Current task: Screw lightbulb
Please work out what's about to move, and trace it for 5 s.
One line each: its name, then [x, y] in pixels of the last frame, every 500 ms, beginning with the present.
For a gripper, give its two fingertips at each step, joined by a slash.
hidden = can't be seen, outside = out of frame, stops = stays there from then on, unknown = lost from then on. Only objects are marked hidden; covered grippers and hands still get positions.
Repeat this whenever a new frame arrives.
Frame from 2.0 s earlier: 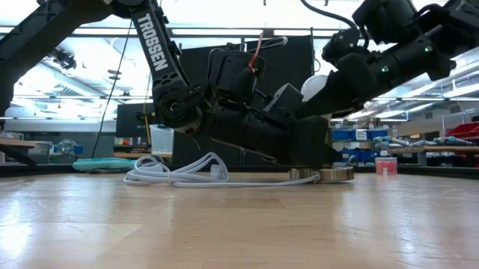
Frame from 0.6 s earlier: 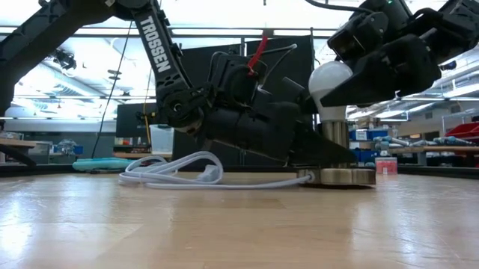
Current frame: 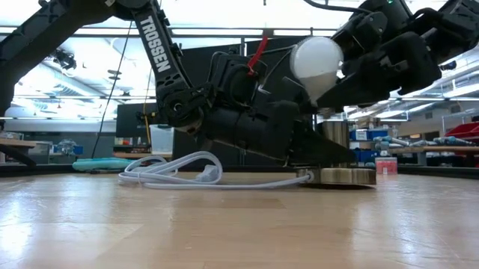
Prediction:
white light bulb: [318, 74] [324, 84] [333, 84] [333, 89] [332, 91] [332, 91] [332, 92] [332, 93] [335, 91] stops
robot's right gripper: [316, 103]/[300, 110] [313, 110]/[301, 118] [321, 113]/[312, 118] [322, 115]/[311, 121] [338, 115]/[321, 123] [372, 136]/[358, 146] [381, 127]/[384, 142] [374, 150]/[379, 161] [369, 165]/[382, 170] [368, 148]/[380, 155] [365, 138]/[375, 144]

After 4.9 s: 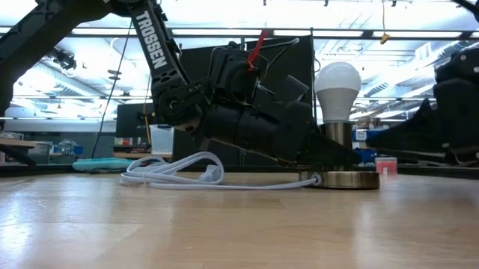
robot's left gripper: [351, 167]/[359, 165] [351, 168]/[359, 166] [351, 169]/[359, 167] [347, 169]/[356, 168] [343, 172]/[353, 171] [346, 173]/[356, 172] stops
robot's right gripper: [366, 142]/[377, 148] [366, 144]/[372, 150] [359, 129]/[365, 134] [345, 132]/[348, 139] [334, 116]/[340, 123] [329, 128]/[331, 129] [343, 130]/[344, 135] [345, 136]/[349, 137] [368, 115]/[367, 121] [359, 122]/[362, 127] [344, 121]/[348, 125]

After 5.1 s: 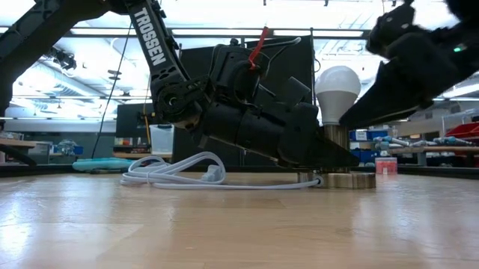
robot's right gripper: [340, 124]/[343, 128] [345, 111]/[346, 121] [349, 104]/[349, 118] [354, 86]/[349, 107] [355, 108]/[360, 118] [352, 97]/[352, 113] [374, 83]/[361, 108] [389, 77]/[373, 104] [391, 89]/[377, 113] stops

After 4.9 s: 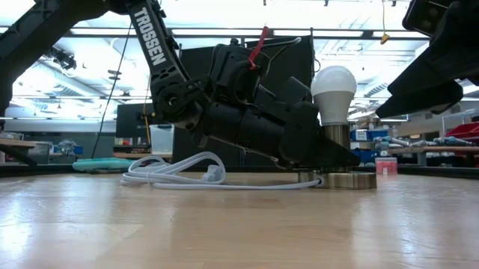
robot's right gripper: [389, 92]/[377, 114] [388, 92]/[376, 114] [385, 114]/[384, 129] [357, 111]/[363, 120] [343, 103]/[345, 115] [351, 97]/[349, 113] [350, 98]/[348, 109] [332, 105]/[326, 104] [322, 105]/[317, 105] [316, 106]/[313, 107] [311, 107]/[308, 109]

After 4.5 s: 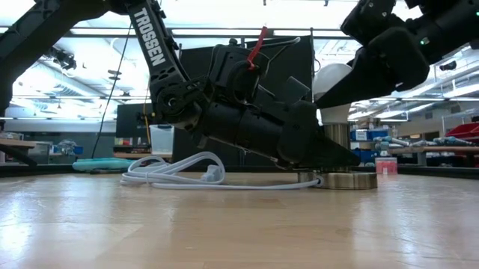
white light bulb: [335, 91] [334, 92] [333, 93] [331, 94] [322, 95] [315, 95] [319, 94] [322, 92] [322, 91] [322, 89] [327, 90]
brass lamp base with white cord: [337, 161] [337, 161] [336, 161] [334, 161] [323, 160] [313, 158] [316, 158] [319, 158] [323, 157] [326, 157] [331, 158]
robot's left gripper: [348, 174]/[358, 173] [348, 174]/[358, 173] [348, 174]/[358, 172] [342, 172]/[354, 170] [329, 166]/[345, 165] [314, 160]/[332, 160] [319, 160]/[337, 160] [324, 160]/[341, 159] [332, 156]/[349, 156] stops
robot's right gripper: [316, 106]/[313, 107] [311, 107]/[308, 109] [311, 107]/[309, 110] [313, 108]/[314, 111] [296, 119]/[303, 119] [296, 125]/[309, 126] [295, 120]/[306, 122] [306, 113]/[312, 117] [303, 115]/[305, 122] [309, 112]/[308, 121] [327, 126]/[320, 131]

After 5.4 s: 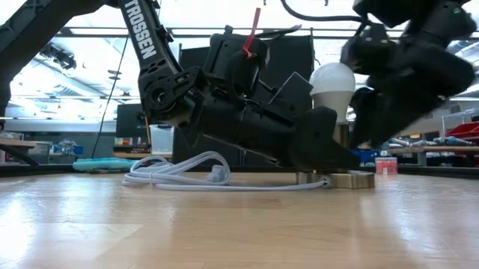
white light bulb: [332, 90] [341, 82] [343, 79] stops
brass lamp base with white cord: [335, 161] [347, 161] stops
robot's left gripper: [344, 167]/[359, 168] [360, 173]/[370, 173] [366, 173]/[373, 172] [367, 173]/[373, 171] [366, 173]/[373, 171] [366, 175]/[373, 172] [366, 175]/[373, 172] [365, 176]/[373, 174] [364, 179]/[372, 176] stops
robot's right gripper: [373, 146]/[351, 148] [407, 123]/[369, 123] [383, 107]/[349, 109] [364, 95]/[326, 99] [334, 88]/[303, 97] [329, 90]/[305, 99] [330, 94]/[309, 100] [340, 101]/[307, 112] [338, 92]/[309, 104] [339, 84]/[308, 100] [337, 76]/[307, 95]

